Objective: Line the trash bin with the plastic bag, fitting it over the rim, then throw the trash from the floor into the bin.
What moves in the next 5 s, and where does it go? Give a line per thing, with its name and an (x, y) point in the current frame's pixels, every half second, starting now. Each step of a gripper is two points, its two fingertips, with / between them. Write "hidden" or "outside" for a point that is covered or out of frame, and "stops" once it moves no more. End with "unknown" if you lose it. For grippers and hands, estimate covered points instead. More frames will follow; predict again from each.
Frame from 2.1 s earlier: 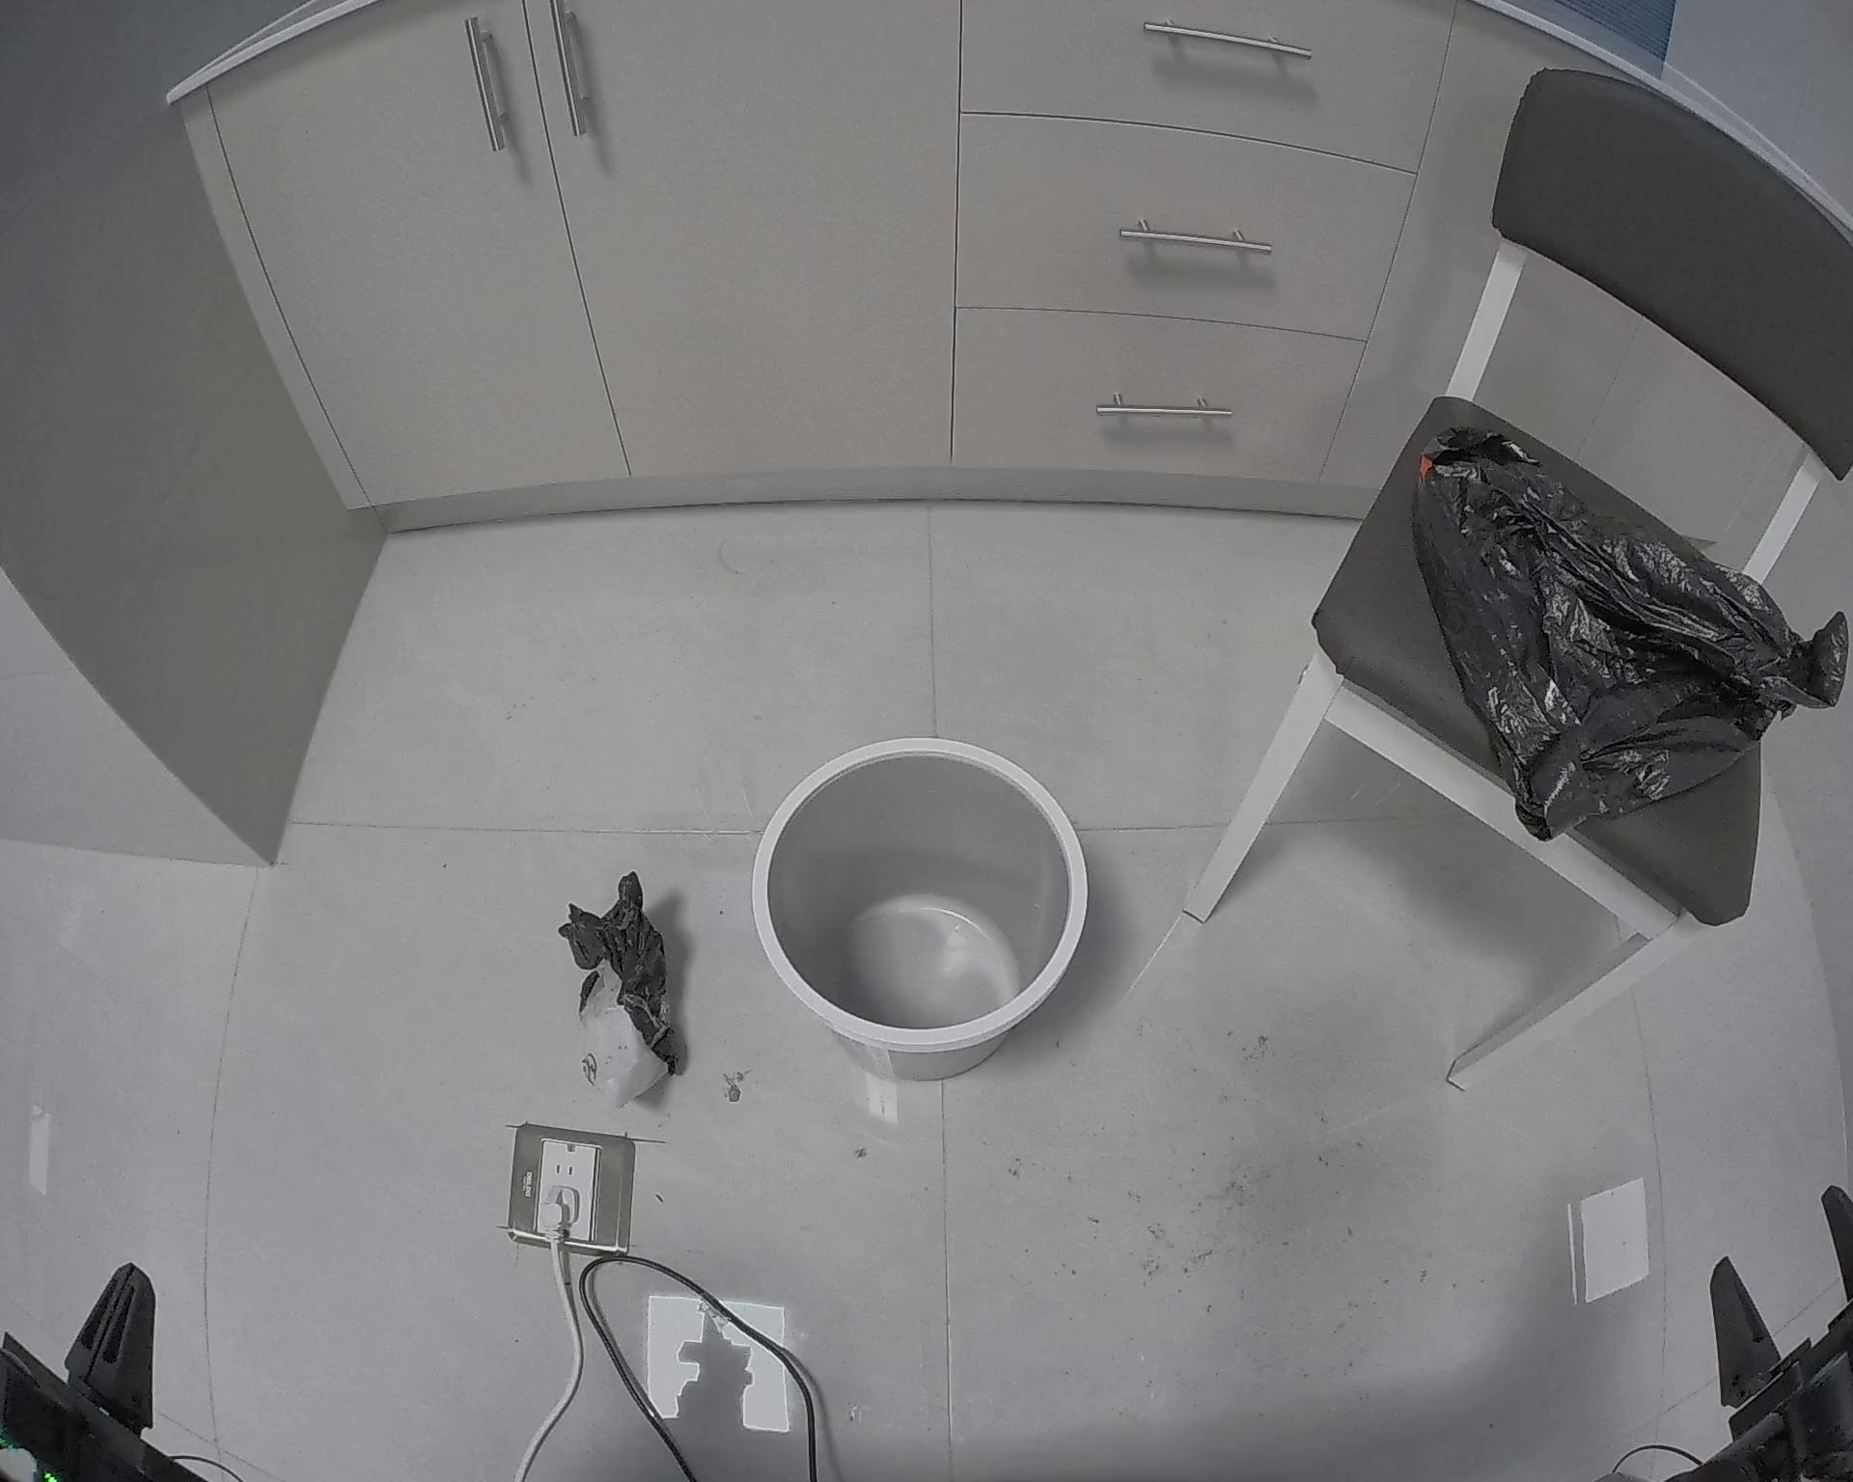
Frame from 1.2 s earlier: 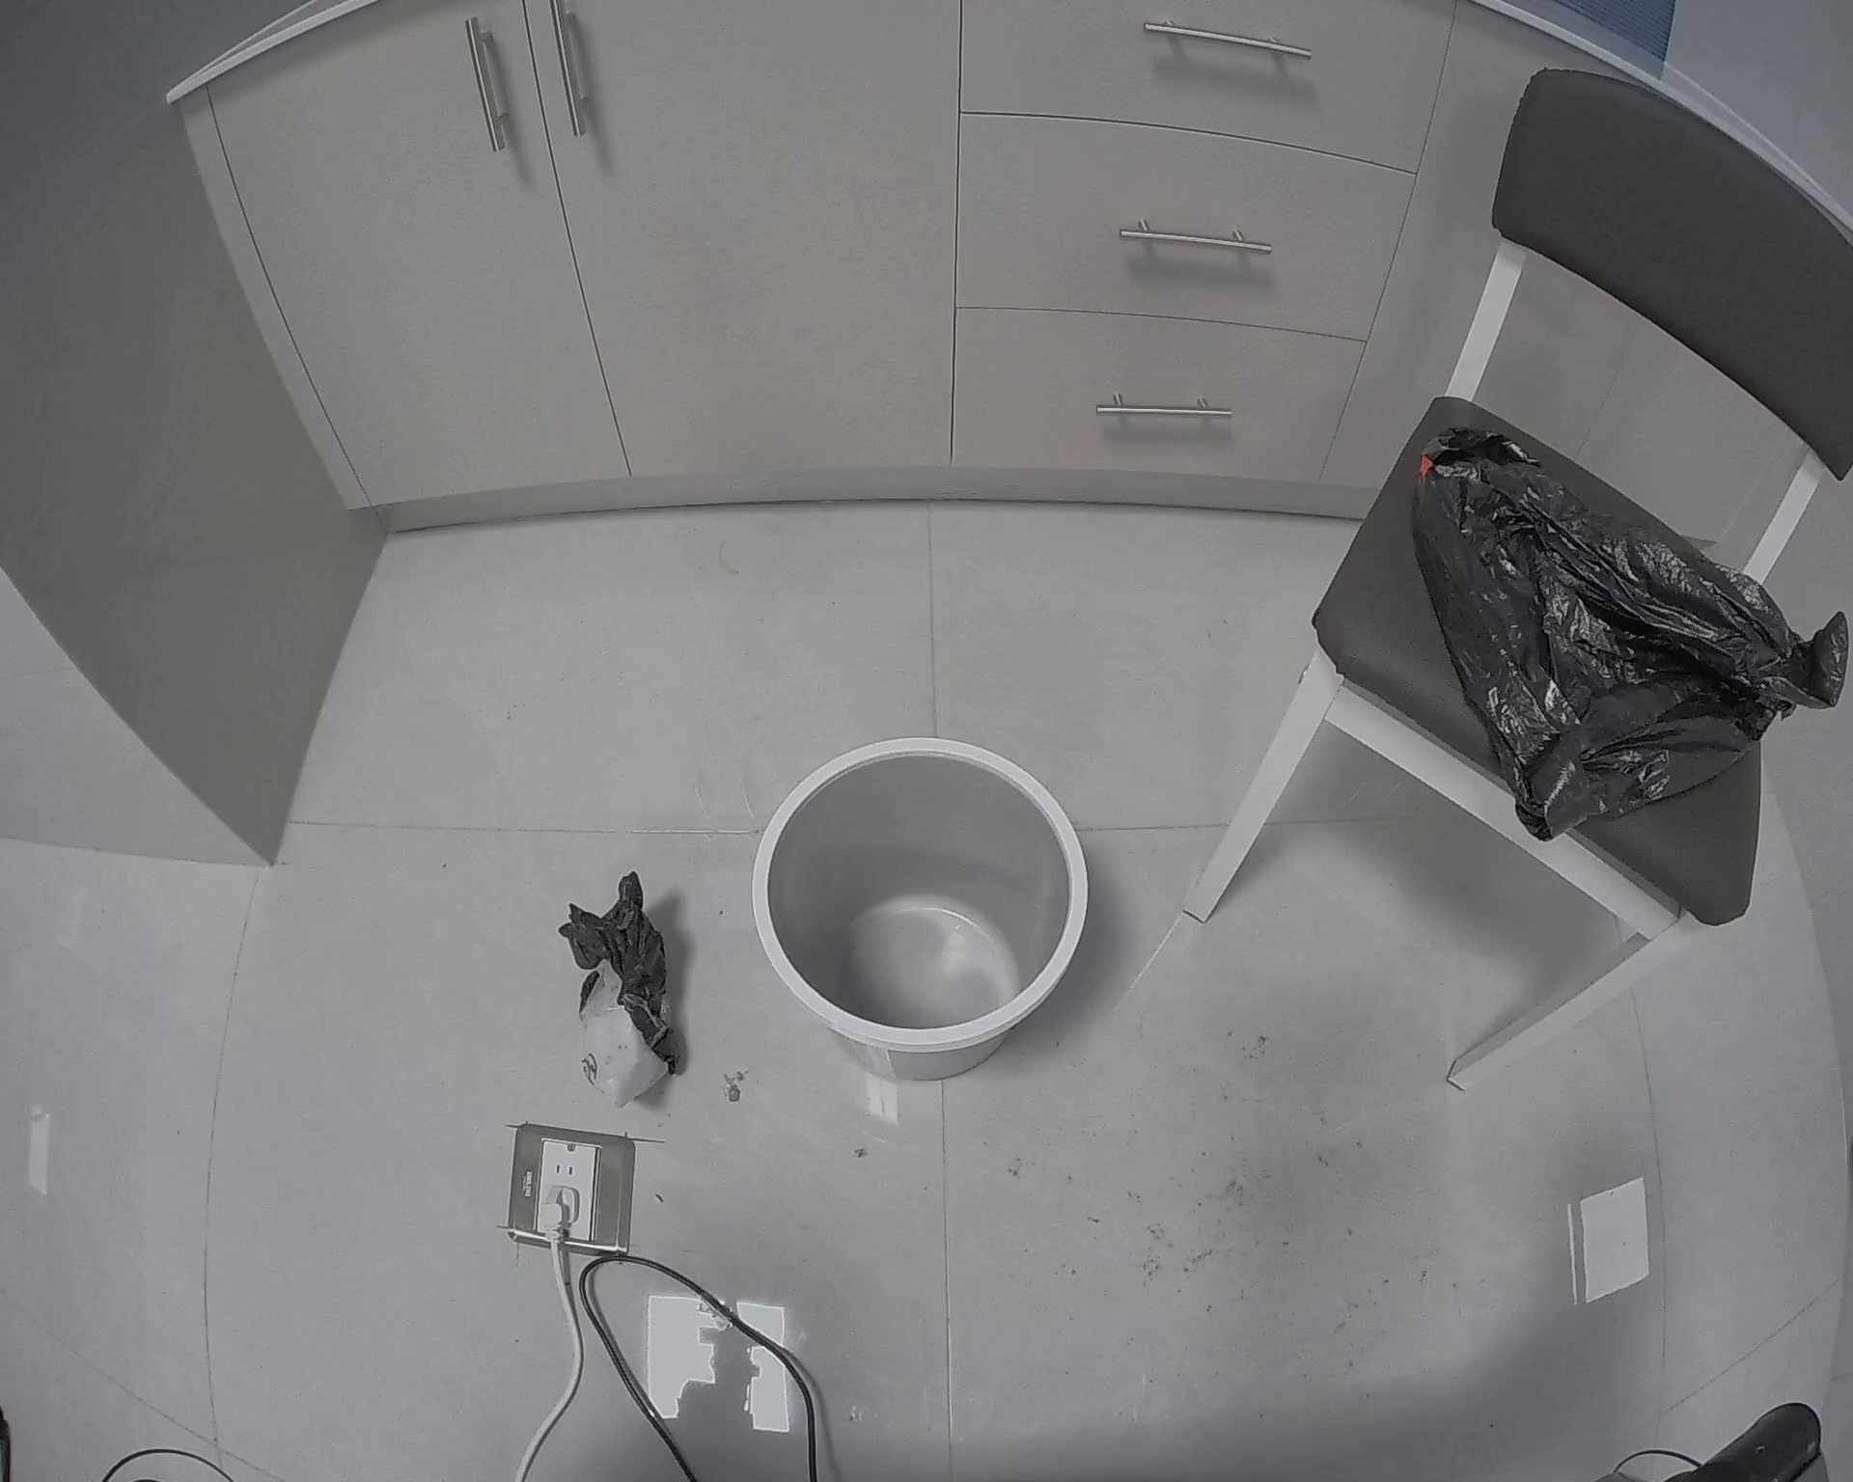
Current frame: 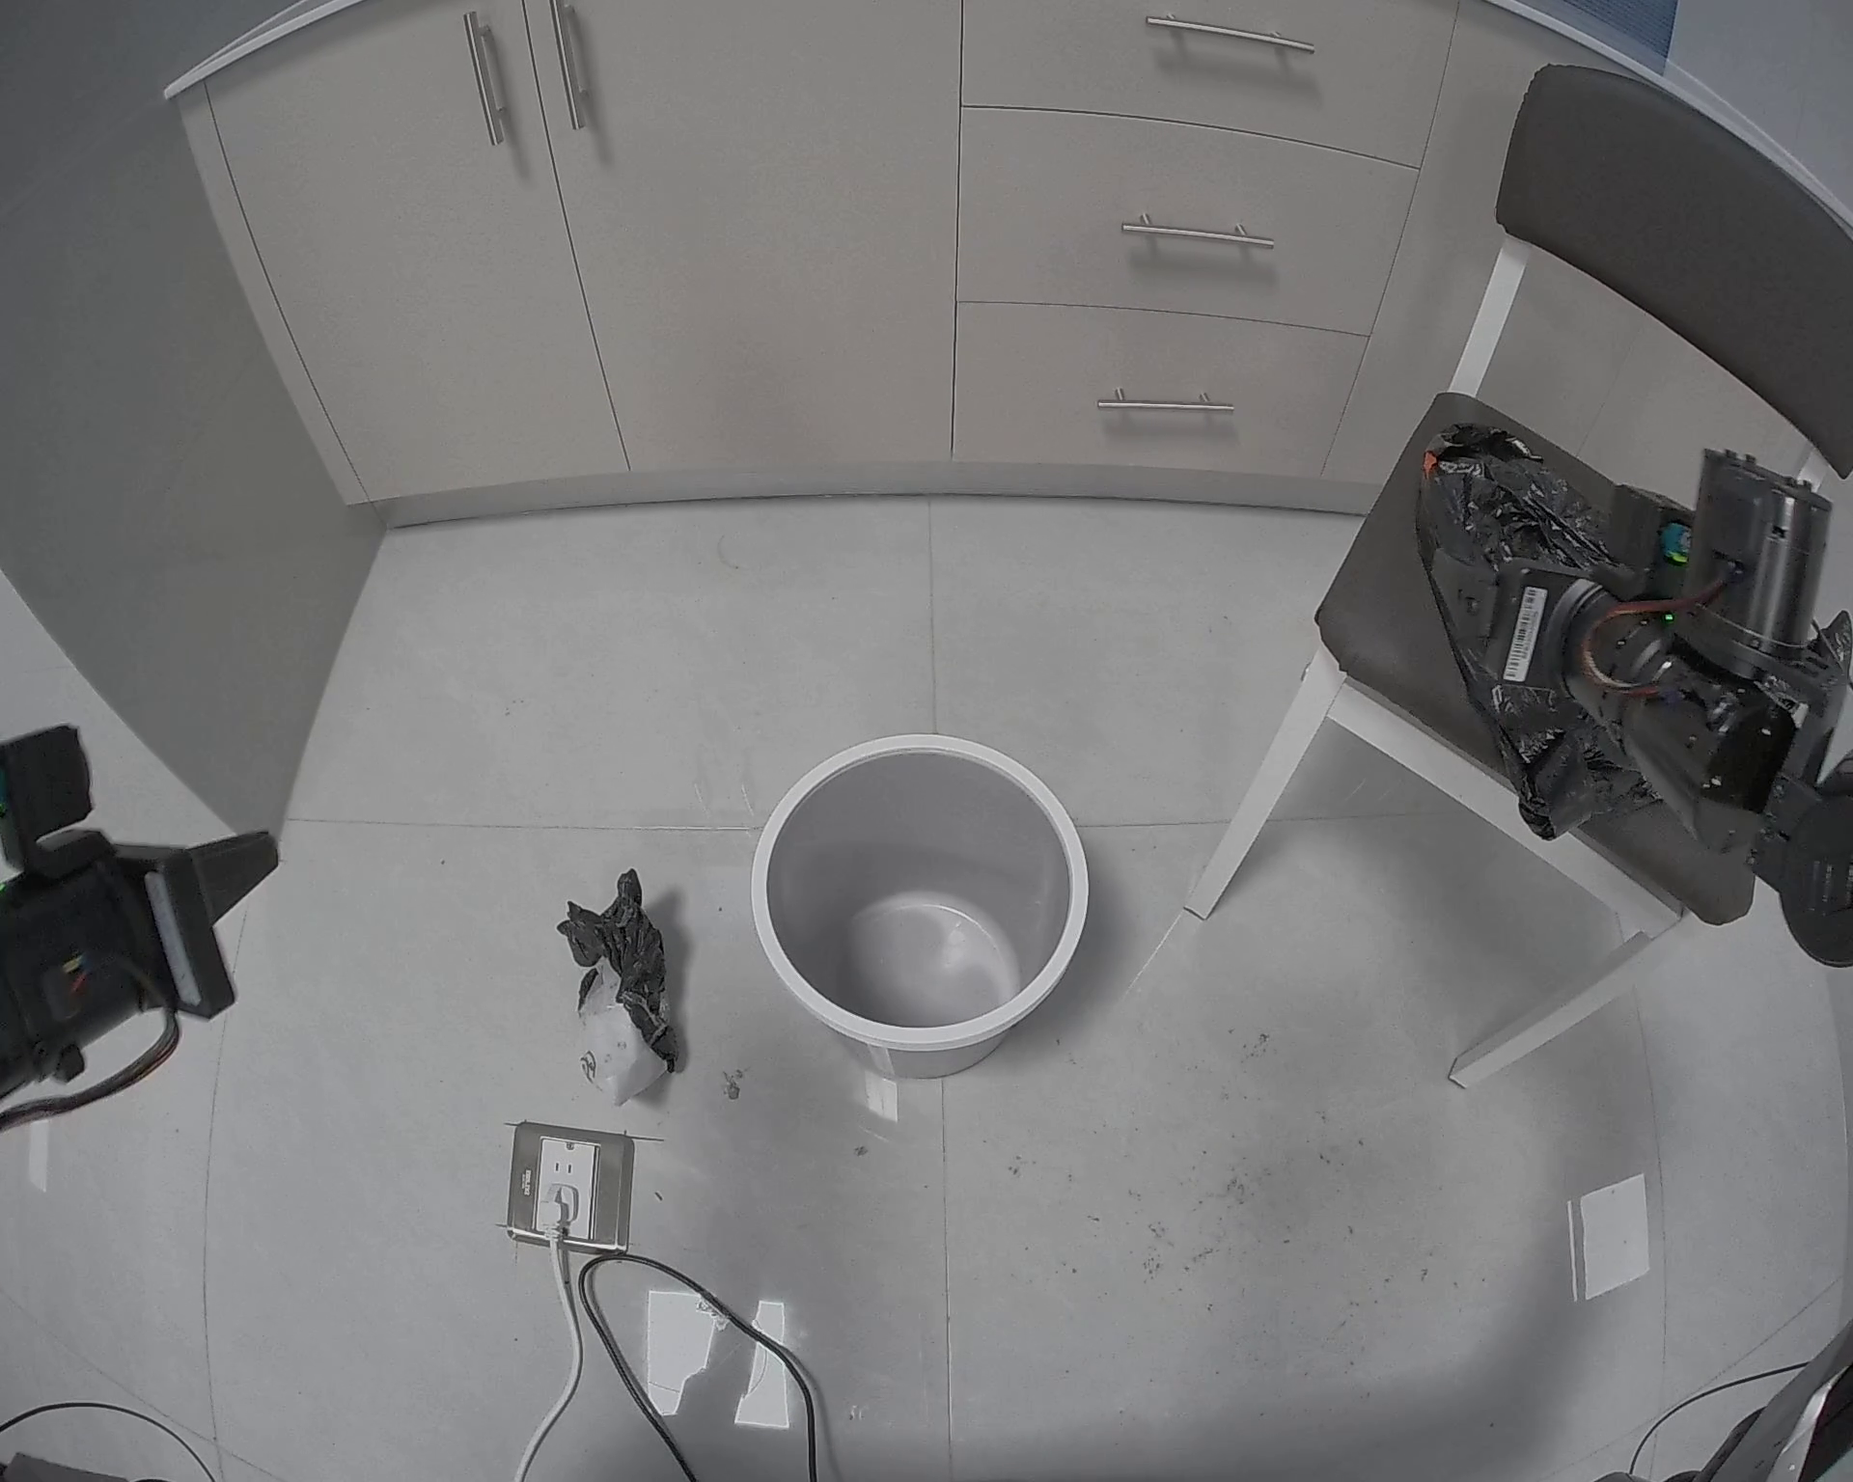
black plastic bag: (1607, 631) (1607, 631) (1607, 631) (1609, 625) (1613, 616) (1618, 607) (1600, 592) (1536, 580) (1375, 579) (1255, 562) (1189, 576)
robot's left gripper: (268, 844)/(274, 844) (381, 825)/(387, 824) (415, 833)/(422, 832) (427, 842)/(433, 841) (434, 807)/(441, 806) (441, 797)/(448, 797) (473, 784)/(479, 783) (593, 750)/(597, 747) (664, 758)/(666, 752) (765, 754)/(768, 748) (779, 806)/(849, 686)
robot's right gripper: (1449, 551)/(1595, 577) (1496, 611)/(1639, 627) (1513, 702)/(1650, 708) (1503, 731)/(1639, 733) (1497, 745)/(1632, 745) (1571, 723)/(1584, 724) (1547, 691)/(1555, 692) (1375, 608)/(1382, 611) (1304, 497)/(1311, 503) (1189, 377)/(1198, 384) (1032, 363)/(1044, 371)

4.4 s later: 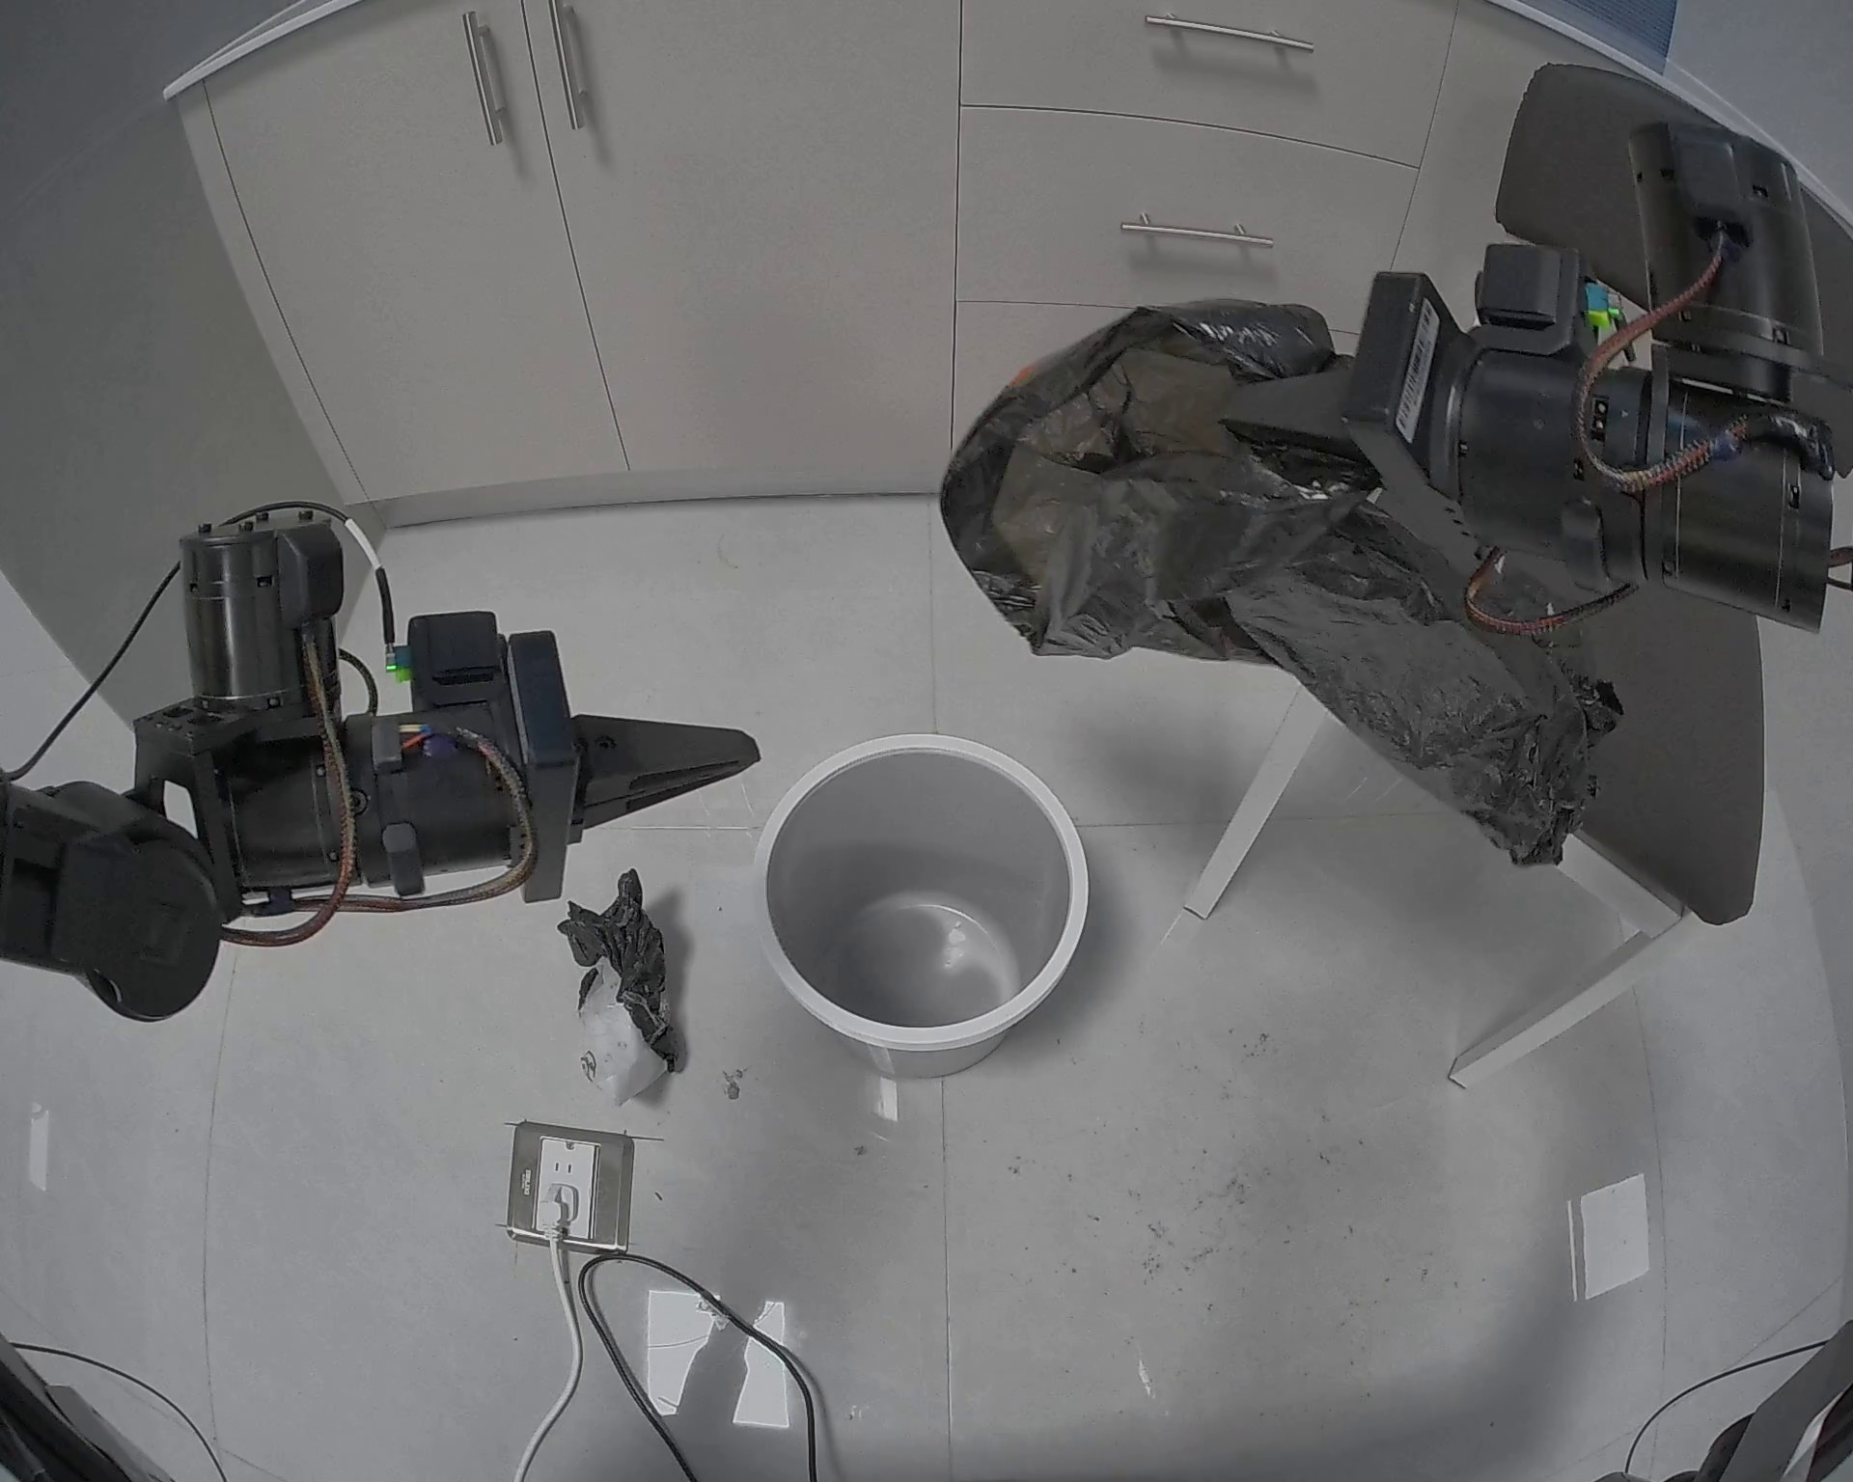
black plastic bag: (1268, 559) (1202, 573) (1136, 588) (1134, 594) (1147, 598) (1128, 603) (1107, 605) (1090, 605) (1021, 618) (918, 638) (886, 658)
robot's left gripper: (747, 754)/(749, 749) (779, 800)/(836, 701) (812, 760)/(869, 638) (800, 758)/(847, 629) (753, 686)/(791, 548) (792, 676)/(823, 535) (805, 688)/(835, 563) (821, 644)/(822, 637) (757, 649)/(758, 641) (682, 637)/(682, 629) (651, 609)/(652, 602)
robot's right gripper: (1222, 399)/(1230, 407) (1054, 369)/(1065, 377) (1002, 317)/(1015, 327) (1022, 270)/(1034, 281) (1020, 269)/(1032, 280) (961, 265)/(975, 276) (943, 263)/(958, 275) (1003, 300)/(1016, 311) (1028, 360)/(1041, 368) (974, 382)/(987, 386) (908, 400)/(920, 404)

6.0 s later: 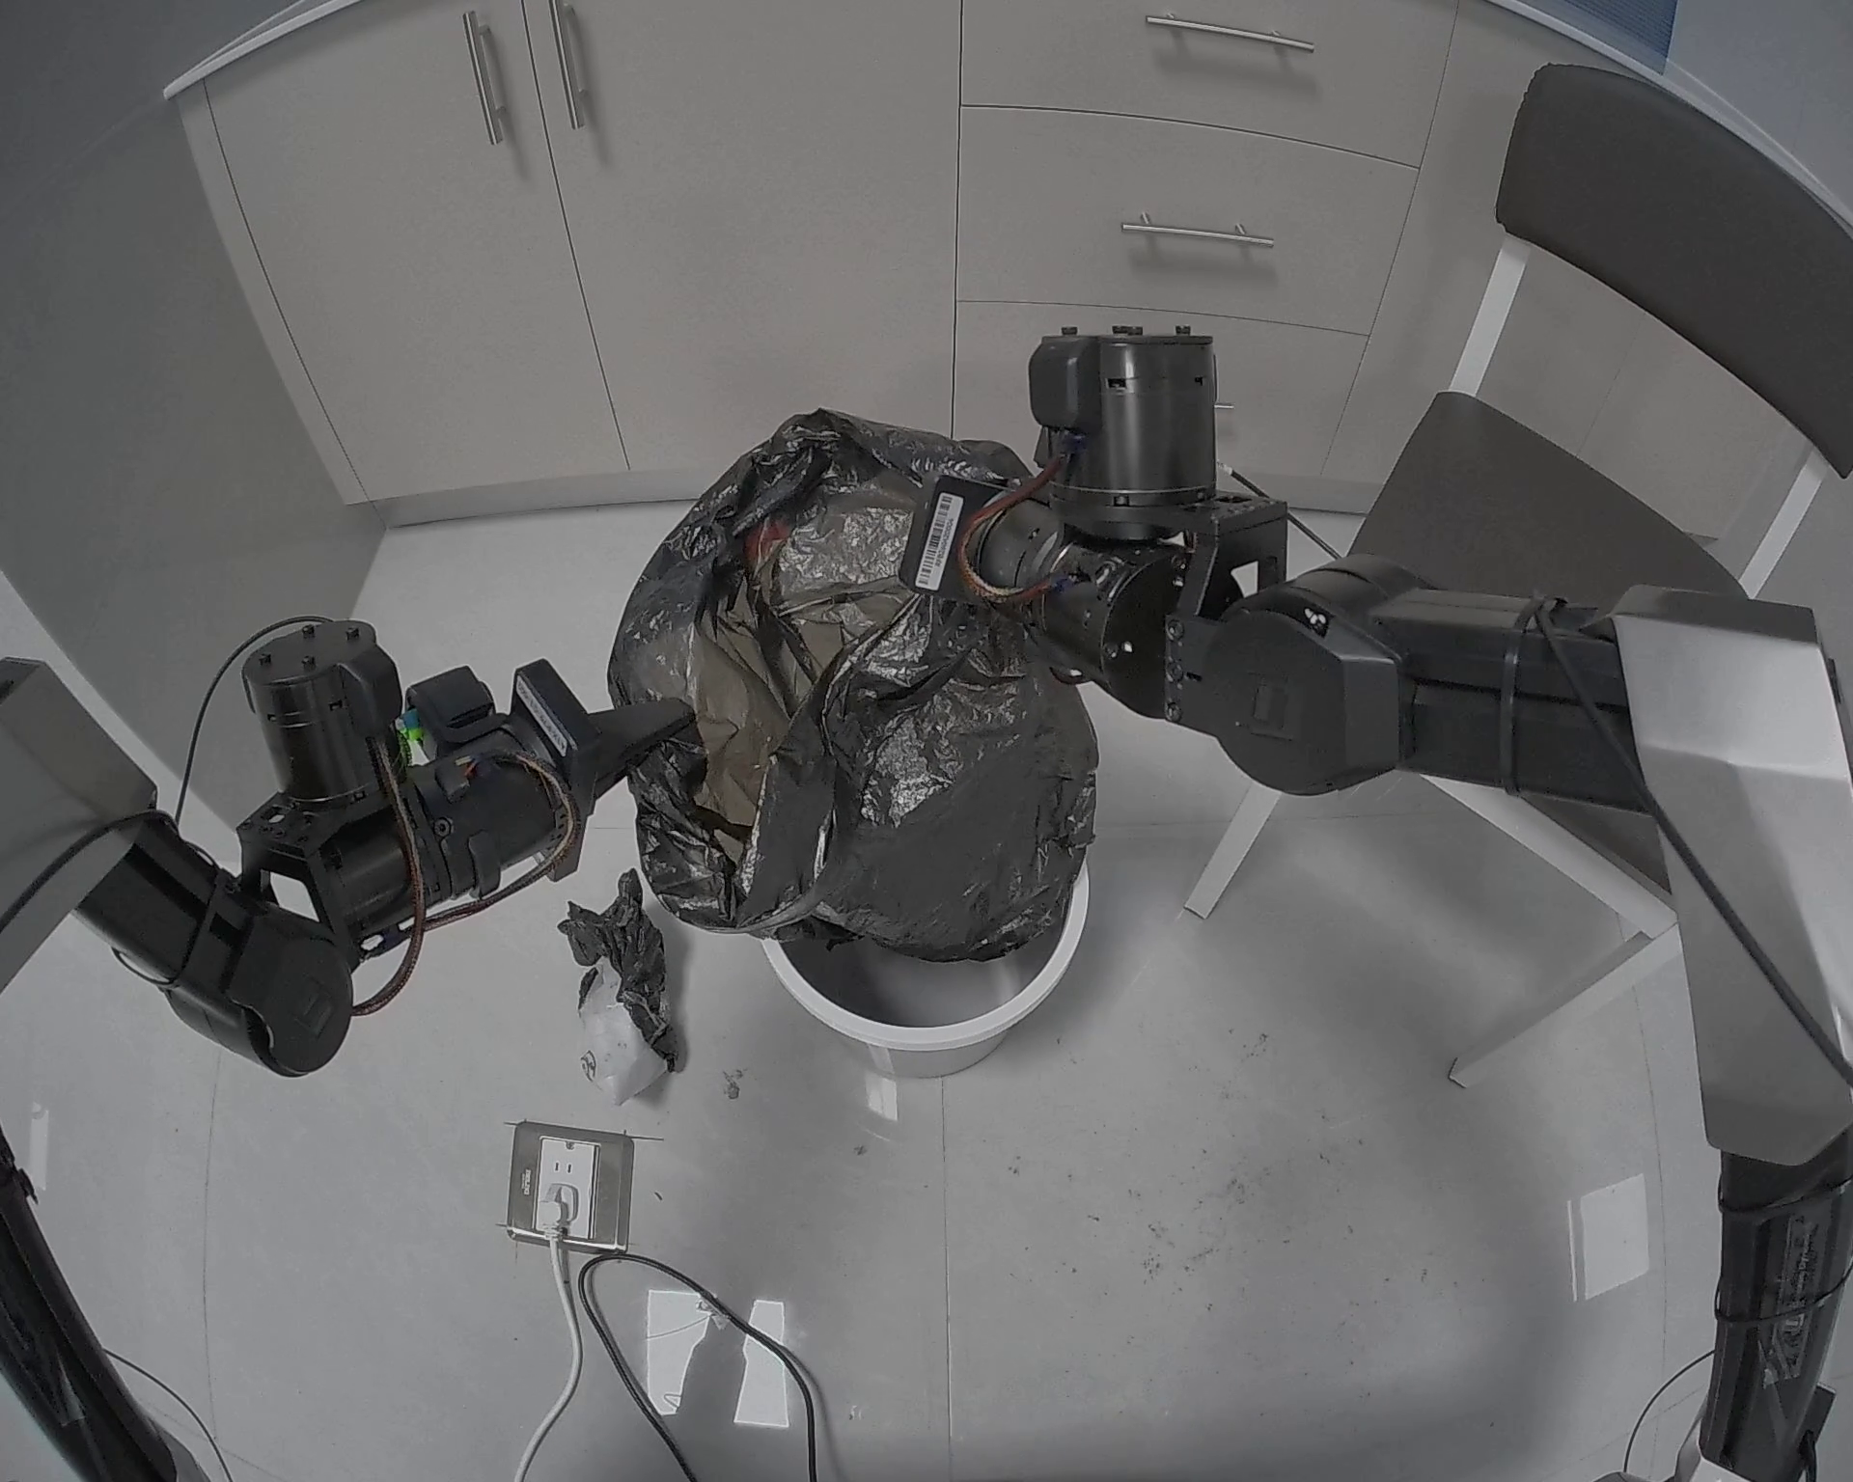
black plastic bag: (857, 695) (840, 781) (834, 828) (857, 828) (867, 873) (876, 911) (884, 922) stops
light gray trash bin: (921, 906) (921, 906) (921, 906) (921, 906) (921, 906) (921, 906) (921, 906) (921, 906) (921, 906) (921, 906) (923, 957)
robot's left gripper: (684, 717)/(686, 711) (673, 772)/(675, 767) (680, 812)/(683, 808) (704, 872)/(709, 869) (743, 907)/(748, 905) (742, 932)/(747, 930) (739, 919)/(744, 917) (737, 901)/(742, 898) stops
robot's right gripper: (963, 515)/(973, 518) (954, 632)/(963, 634) (959, 710)/(968, 711) (1014, 696)/(1022, 696) (1051, 761)/(1059, 761) (1075, 826)/(1082, 825) (1099, 883)/(1107, 882) (1077, 903)/(1085, 901) (1090, 895)/(1097, 894) (1093, 873)/(1101, 872) (1098, 862)/(1106, 861)

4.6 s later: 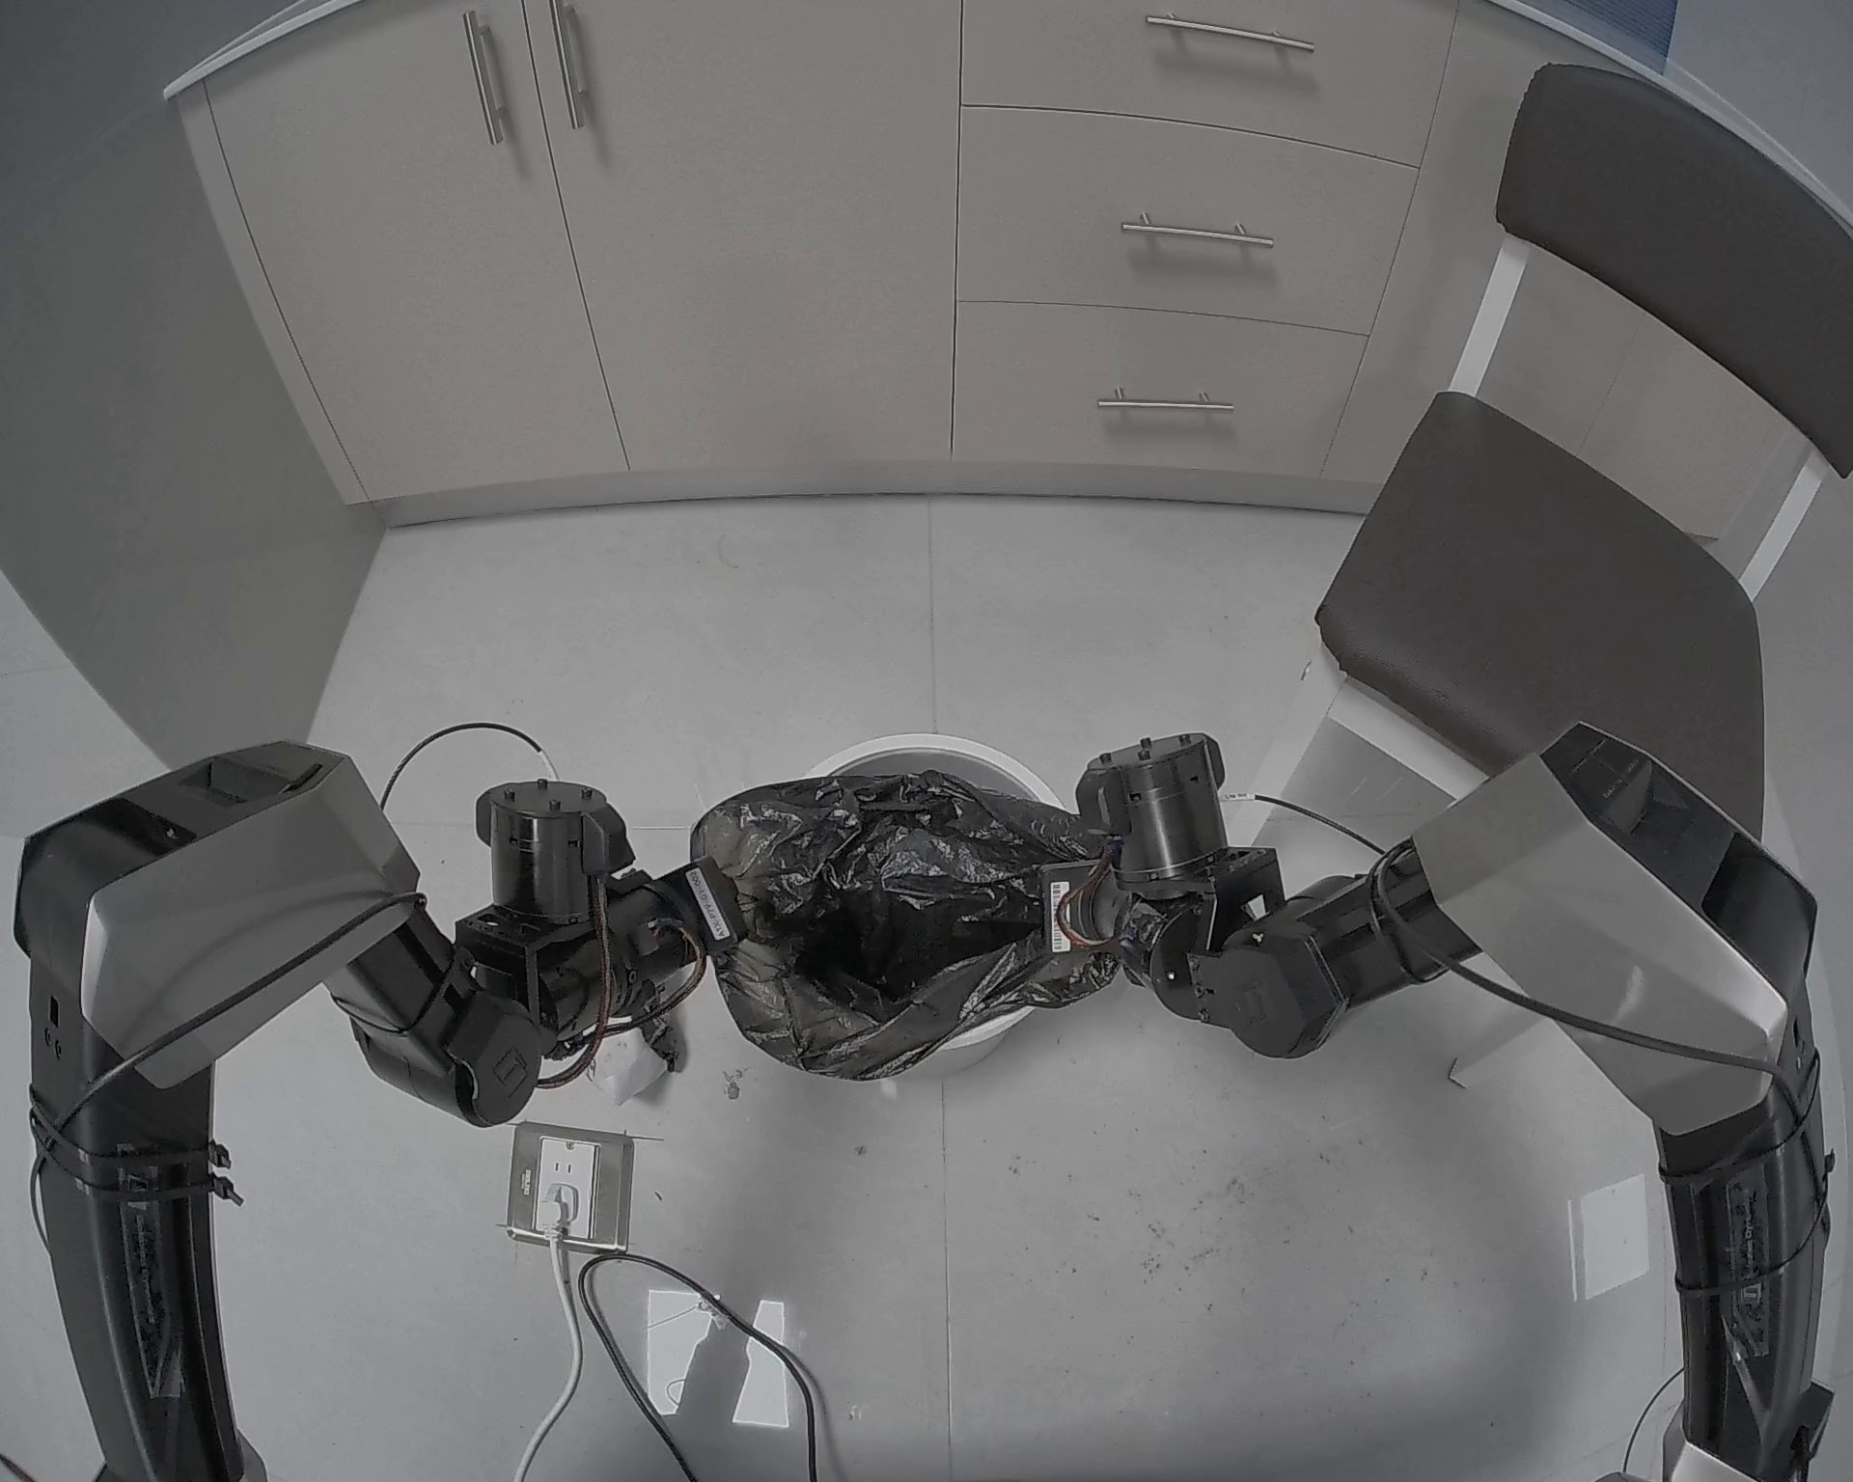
black plastic bag: (898, 918) (898, 929) (912, 972) (900, 1028) (903, 1033) (912, 1033) (917, 1032) (922, 1031) (922, 1023) (919, 1012) (919, 1007)
light gray trash bin: (921, 906) (924, 970) (926, 1013) stops
robot's left gripper: (728, 889)/(733, 887) (727, 891)/(732, 889) (742, 955)/(747, 953) (730, 1029)/(735, 1028) (735, 1028)/(740, 1026) (753, 1005)/(758, 1003) (758, 1008)/(763, 1006) (760, 999)/(765, 997) (753, 1004)/(758, 1002) (744, 1024)/(749, 1022) (744, 1019)/(749, 1017)
robot's right gripper: (1096, 867)/(1104, 866) (1097, 863)/(1105, 862) (1105, 919)/(1113, 918) (1090, 980)/(1098, 979) (1089, 1005)/(1097, 1004) (1094, 999)/(1102, 998) (1110, 980)/(1117, 979) (1110, 972)/(1117, 971) (1114, 945)/(1122, 944) stops

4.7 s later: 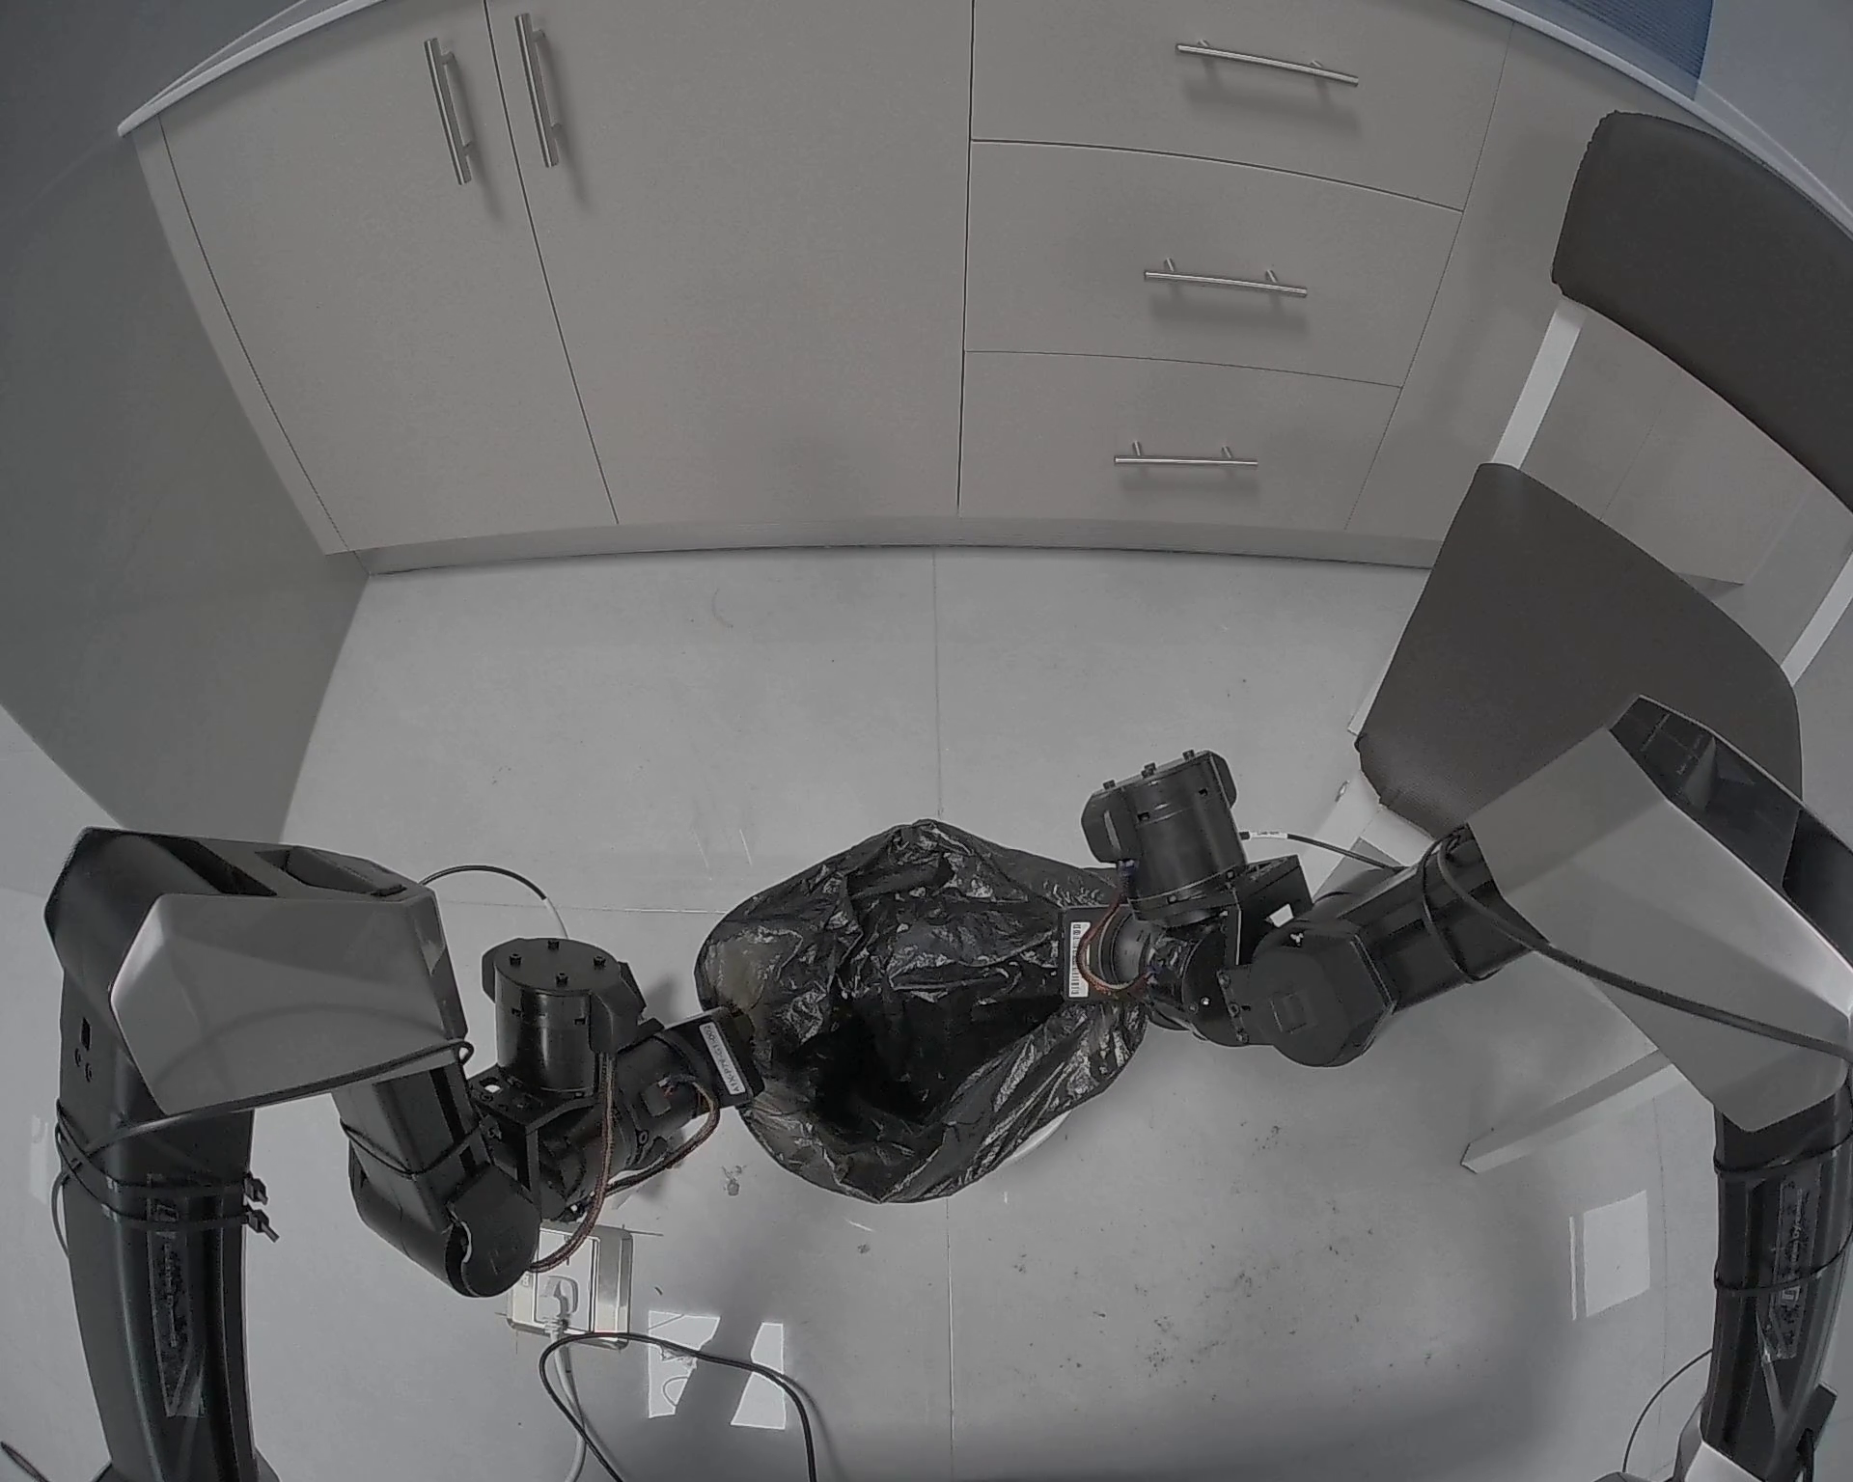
black plastic bag: (918, 1007) (920, 1007) (922, 1008) (924, 1010) (924, 1012) (925, 1017) (931, 1020) (941, 1025) stops
robot's left gripper: (743, 1024)/(748, 1023) (744, 1025)/(749, 1023) (705, 1042)/(791, 1017) (692, 1041)/(805, 1007) (692, 1040)/(806, 1007) (694, 1039)/(808, 1008) (694, 1038)/(806, 1006) (689, 1037)/(800, 1004) (689, 1030)/(801, 998) (690, 985)/(808, 975) (695, 969)/(811, 961)
robot's right gripper: (1113, 927)/(1121, 926) (1117, 935)/(1125, 935) (1046, 942)/(1188, 935) (1027, 931)/(1173, 923) (1035, 1026)/(1183, 1010) (1005, 1051)/(1149, 1032) (1030, 1116)/(1174, 1087) (1017, 1176)/(1161, 1138) (1001, 1087)/(1153, 1055) (965, 892)/(1118, 864) (949, 888)/(1093, 865)

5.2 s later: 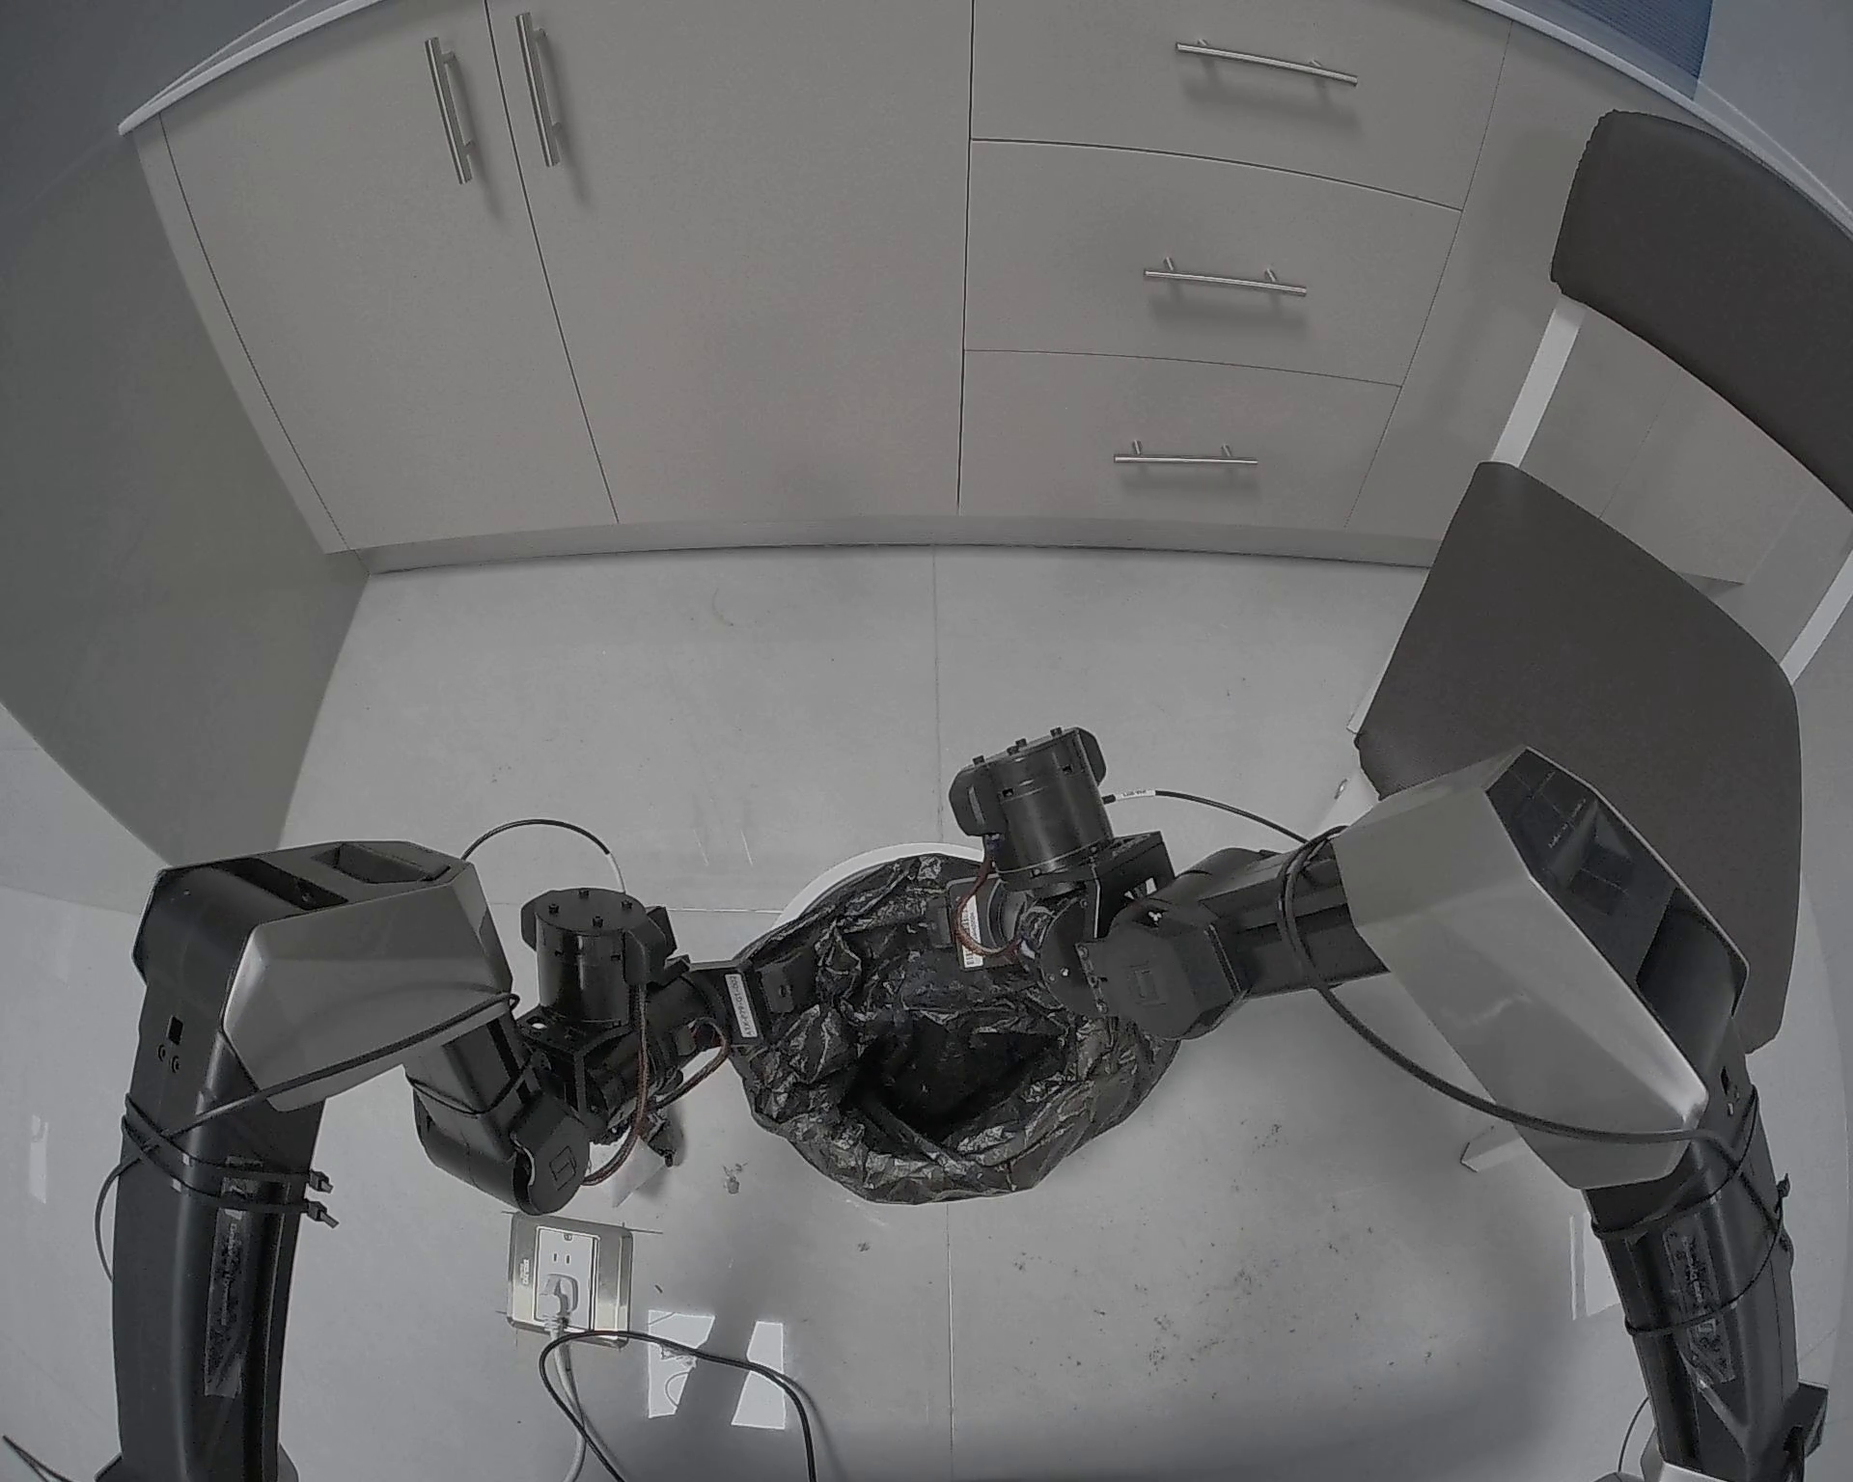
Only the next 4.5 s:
light gray trash bin: (926, 1013) (926, 1011) (926, 1010) (926, 1009) (937, 1003) (964, 993) (953, 987) (929, 996) stops
robot's left gripper: (692, 963)/(807, 953) (676, 934)/(789, 921) (664, 906)/(774, 889) (664, 902)/(774, 883) (657, 894)/(765, 874) (669, 899)/(779, 880) (681, 898)/(792, 879) (682, 900)/(793, 882) (687, 908)/(798, 891) (697, 908)/(809, 891)
robot's right gripper: (947, 895)/(1090, 872) (961, 831)/(1099, 823) (955, 839)/(1092, 832) (891, 850)/(1038, 845) (907, 893)/(1049, 883) (944, 916)/(1081, 907) (942, 907)/(1079, 898) (945, 884)/(1084, 878) (991, 907)/(1124, 899) (990, 888)/(1127, 881)

